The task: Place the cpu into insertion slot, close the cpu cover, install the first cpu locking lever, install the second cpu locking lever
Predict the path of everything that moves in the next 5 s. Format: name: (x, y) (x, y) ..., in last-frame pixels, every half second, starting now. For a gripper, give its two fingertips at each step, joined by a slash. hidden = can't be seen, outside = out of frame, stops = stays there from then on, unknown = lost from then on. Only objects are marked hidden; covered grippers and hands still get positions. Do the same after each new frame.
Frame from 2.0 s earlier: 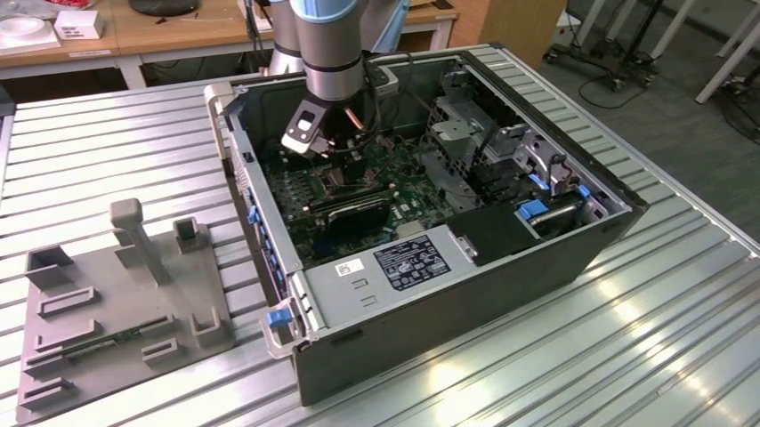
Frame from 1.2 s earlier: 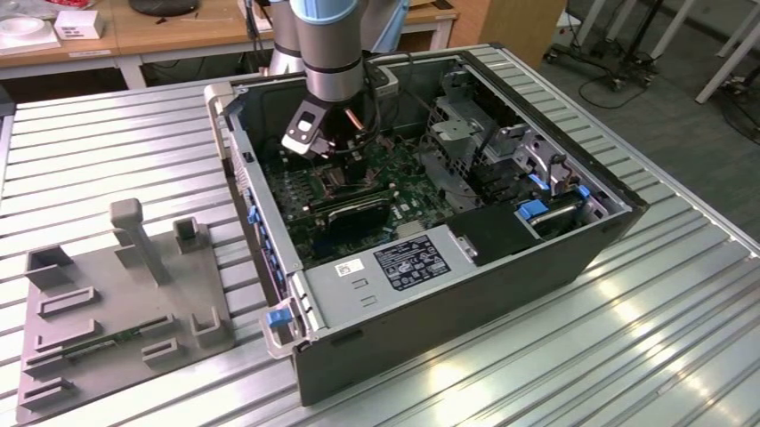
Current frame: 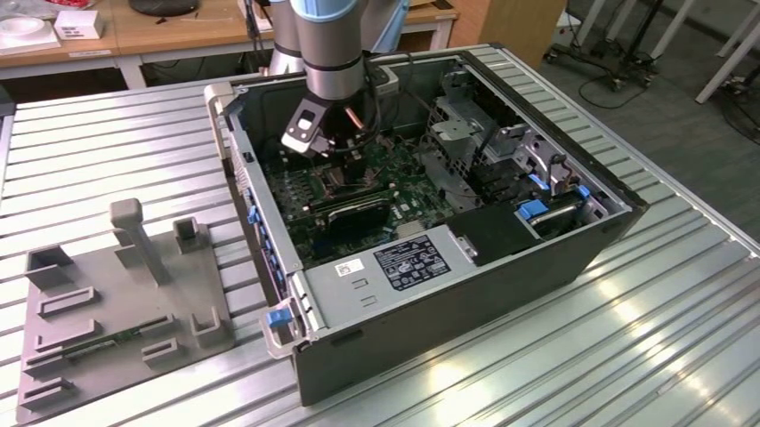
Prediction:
gripper: (354, 189)/(342, 170) (354, 187)/(342, 168) (354, 185)/(342, 166) (354, 183)/(342, 164) (354, 182)/(342, 163) (354, 182)/(342, 163) (353, 181)/(343, 165) (350, 176)/(347, 171) stops

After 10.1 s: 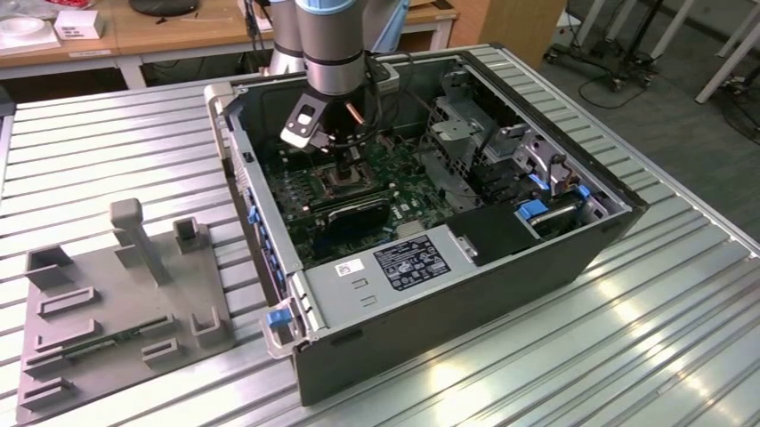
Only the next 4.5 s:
gripper: (347, 178)/(346, 178) (347, 178)/(347, 177) (347, 174)/(347, 174) (347, 173)/(347, 173) (346, 173)/(346, 173) (341, 175)/(341, 175) (341, 175)/(341, 175) (341, 170)/(341, 170) (342, 164)/(342, 164) (343, 158)/(342, 158)

